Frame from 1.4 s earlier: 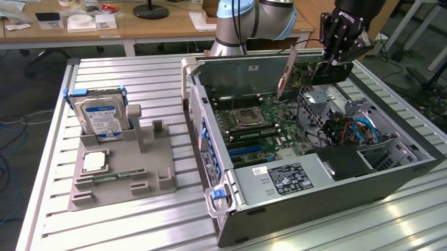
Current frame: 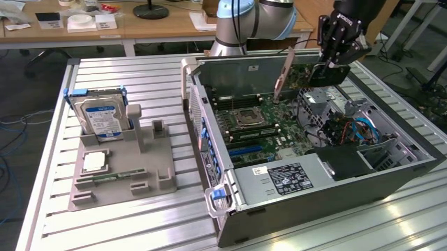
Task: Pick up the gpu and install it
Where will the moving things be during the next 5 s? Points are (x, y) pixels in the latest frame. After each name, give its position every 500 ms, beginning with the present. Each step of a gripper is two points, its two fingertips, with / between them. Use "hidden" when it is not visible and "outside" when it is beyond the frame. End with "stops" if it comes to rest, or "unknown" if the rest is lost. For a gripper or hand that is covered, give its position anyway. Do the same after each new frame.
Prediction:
graphics card with metal bracket: (312, 75) (311, 76) (309, 77) (307, 77) (306, 78) (301, 79) (300, 82) (299, 86) (297, 89) (295, 91) (293, 93)
gripper: (320, 69)/(325, 74) (320, 71)/(324, 75) (320, 71)/(324, 75) (316, 71)/(320, 76) (314, 72)/(318, 77) (309, 72)/(313, 77) (308, 75)/(312, 79) (307, 78)/(311, 83) (304, 82)/(308, 87) (302, 85)/(305, 90) (301, 86)/(304, 91)

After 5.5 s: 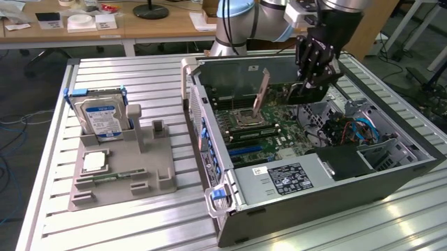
graphics card with metal bracket: (291, 94) (290, 95) (288, 97) (286, 98) (284, 100) (282, 101) (281, 101) (280, 101) (279, 101) stops
gripper: (299, 88)/(303, 93) (298, 90)/(301, 95) (296, 91)/(300, 97) (292, 94)/(295, 99) (290, 96)/(294, 102) (290, 96)/(294, 102) (290, 97)/(293, 103) (288, 95)/(291, 101) (288, 96)/(291, 101) stops

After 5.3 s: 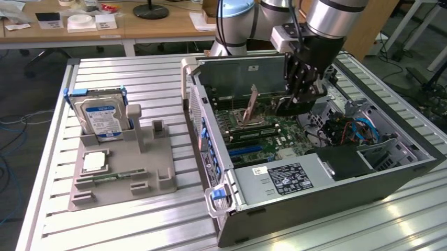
graphics card with metal bracket: (278, 107) (277, 108) (276, 109) (275, 111) (274, 113) (273, 114) (272, 116) (271, 117) stops
gripper: (287, 101)/(291, 107) (287, 103)/(290, 108) (286, 103)/(289, 109) (285, 105)/(288, 111) (284, 106)/(287, 112) (282, 107)/(285, 112) (282, 109)/(285, 115) (281, 112)/(284, 117) stops

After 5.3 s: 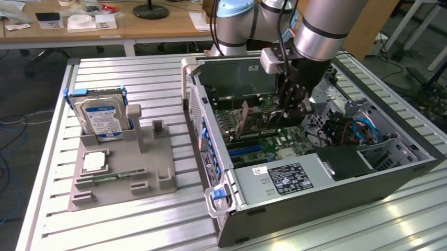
graphics card with metal bracket: (268, 121) (267, 122) (265, 123) (264, 124) (263, 125) (262, 126) (261, 127) (260, 128) (259, 129) stops
gripper: (279, 115)/(282, 120) (278, 117)/(281, 122) (276, 117)/(278, 123) (275, 118)/(278, 124) (274, 119)/(277, 125) (274, 120)/(276, 125) (273, 121)/(275, 127) (271, 122)/(273, 128) (269, 123)/(271, 129) stops

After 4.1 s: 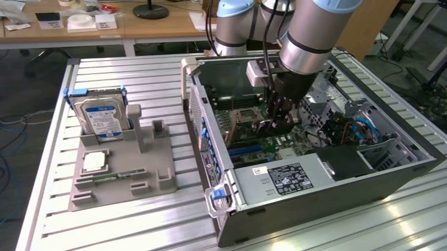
graphics card with metal bracket: (258, 129) (257, 130) (256, 131) (255, 132) (254, 132) stops
gripper: (268, 124)/(271, 129) (267, 125)/(269, 131) (266, 126)/(268, 131) (266, 126)/(268, 132) (264, 127)/(266, 133) (263, 128)/(266, 133) stops

